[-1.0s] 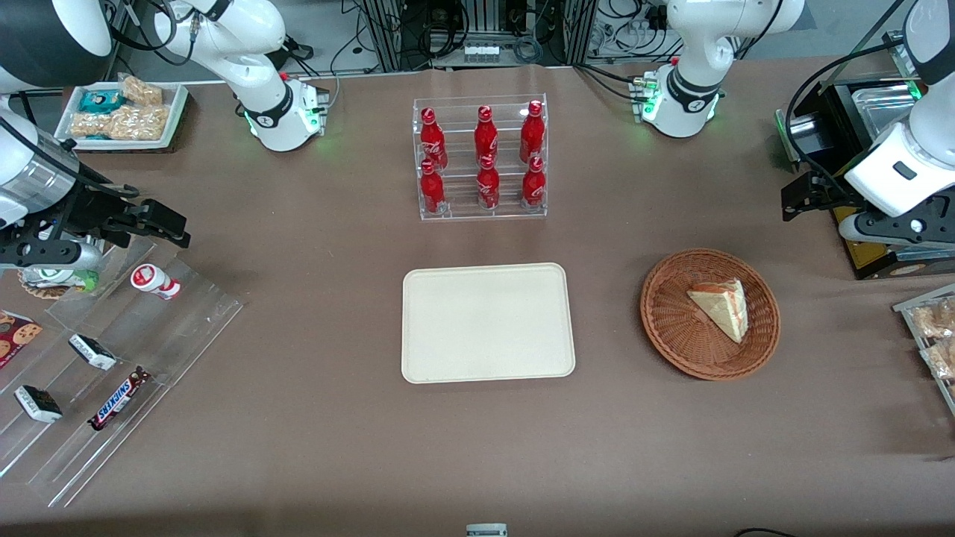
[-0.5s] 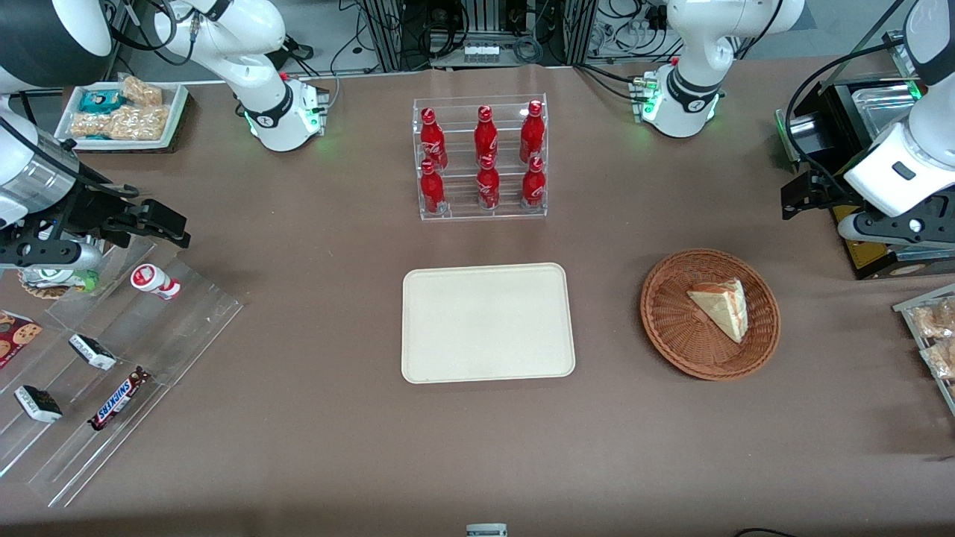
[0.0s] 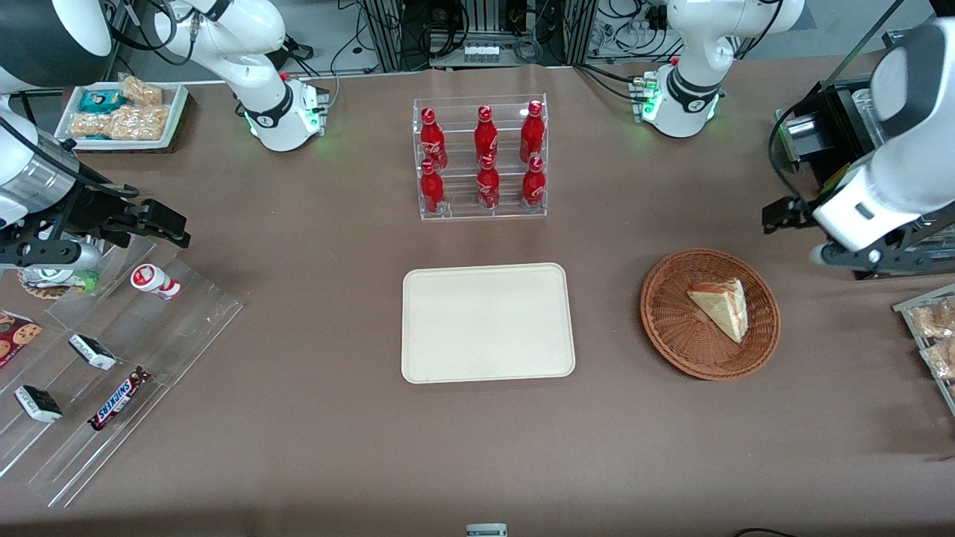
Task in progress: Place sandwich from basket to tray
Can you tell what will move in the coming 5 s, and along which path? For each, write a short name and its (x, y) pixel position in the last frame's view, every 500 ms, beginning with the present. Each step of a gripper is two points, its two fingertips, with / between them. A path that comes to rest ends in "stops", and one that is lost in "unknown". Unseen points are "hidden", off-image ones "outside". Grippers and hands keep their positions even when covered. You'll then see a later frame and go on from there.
wrapped triangular sandwich: (722, 306) (722, 306) (722, 306) (721, 306) (699, 309) (599, 329) (532, 322) (485, 321) stops
gripper: (769, 228)/(826, 233) (735, 275)/(782, 278) (731, 299)/(764, 279) (716, 311)/(734, 287) (706, 305)/(714, 297) (595, 316)/(601, 314) (503, 308)/(510, 307) (483, 307)/(494, 306) (487, 303)/(529, 296) (605, 298)/(655, 286) (716, 268)/(770, 265)

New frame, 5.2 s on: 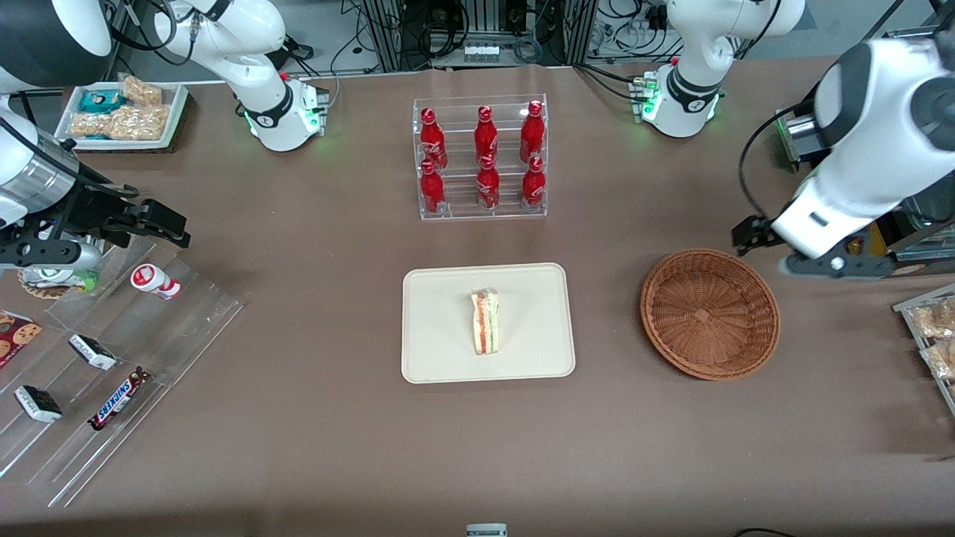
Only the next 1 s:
gripper: (744, 250)/(800, 252) (802, 223)/(866, 230) (791, 204)/(851, 213)

